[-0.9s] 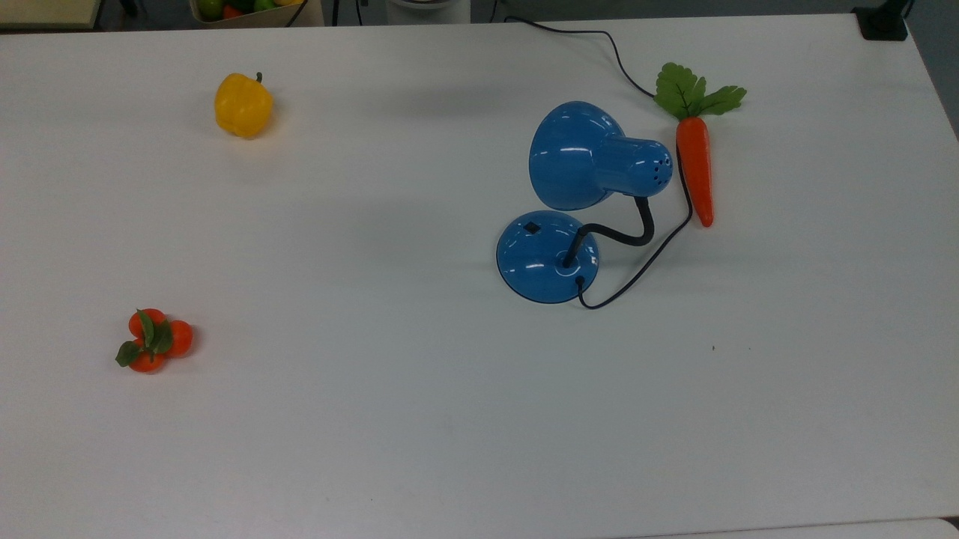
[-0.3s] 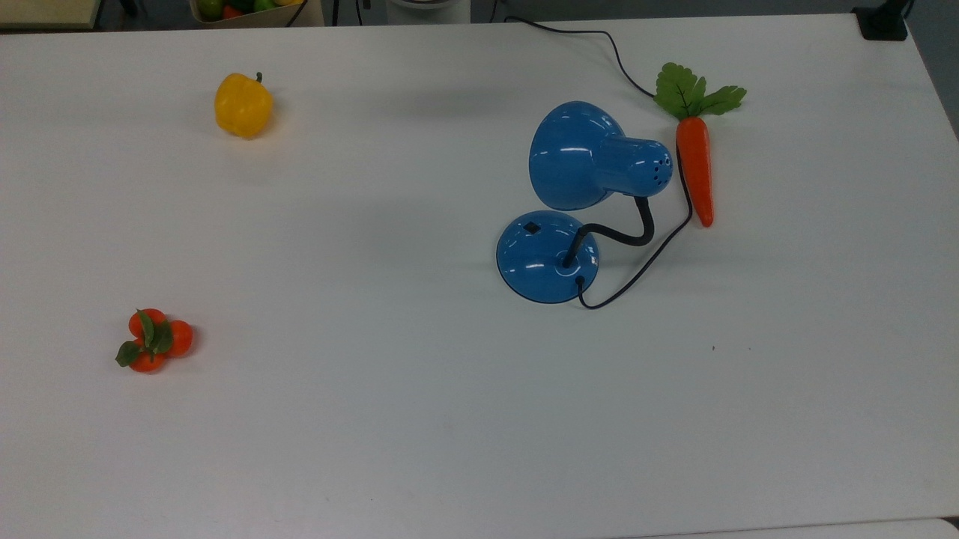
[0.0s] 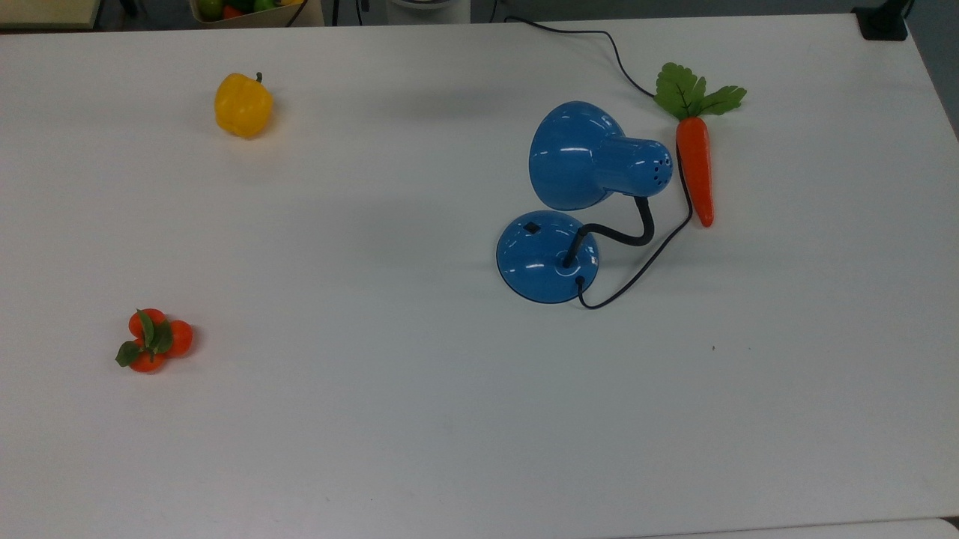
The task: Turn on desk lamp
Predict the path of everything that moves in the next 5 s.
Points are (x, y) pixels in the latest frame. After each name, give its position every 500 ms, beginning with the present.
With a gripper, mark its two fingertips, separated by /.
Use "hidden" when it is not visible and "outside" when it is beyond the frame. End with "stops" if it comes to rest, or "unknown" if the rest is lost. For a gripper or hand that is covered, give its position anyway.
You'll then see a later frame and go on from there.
gripper: outside/(361, 7) (314, 10)/(332, 12) (325, 14)/(326, 14) (353, 53)/(354, 53) (420, 115)/(421, 115) (460, 160)/(461, 160) (506, 204)/(506, 204) (524, 229)/(524, 229) (533, 228)/(533, 227) stops

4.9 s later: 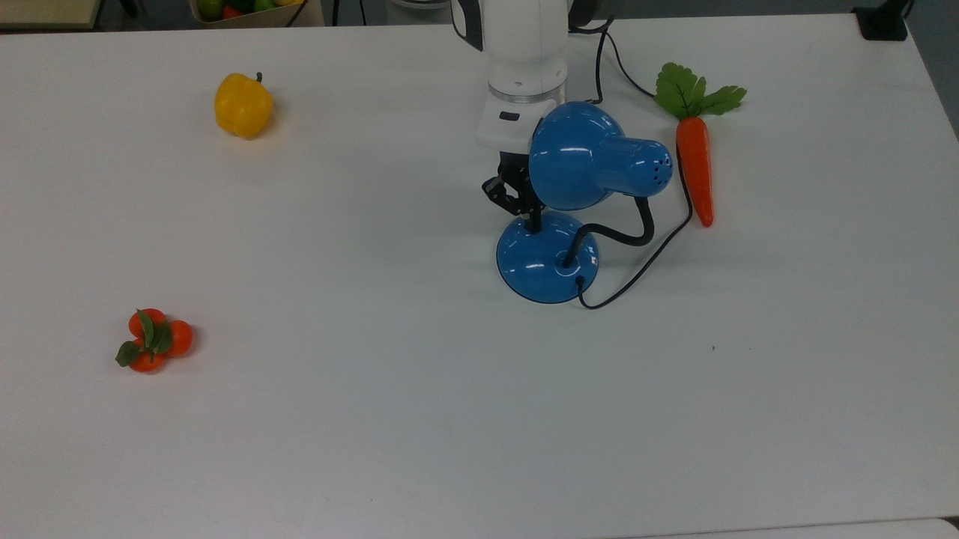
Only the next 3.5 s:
gripper: (535, 231)/(536, 230) (536, 231)/(536, 231) (537, 233)/(538, 233) (528, 223)/(529, 223) (463, 182)/(463, 182) (368, 105)/(369, 105) (353, 52)/(356, 52) (346, 41)/(380, 45)

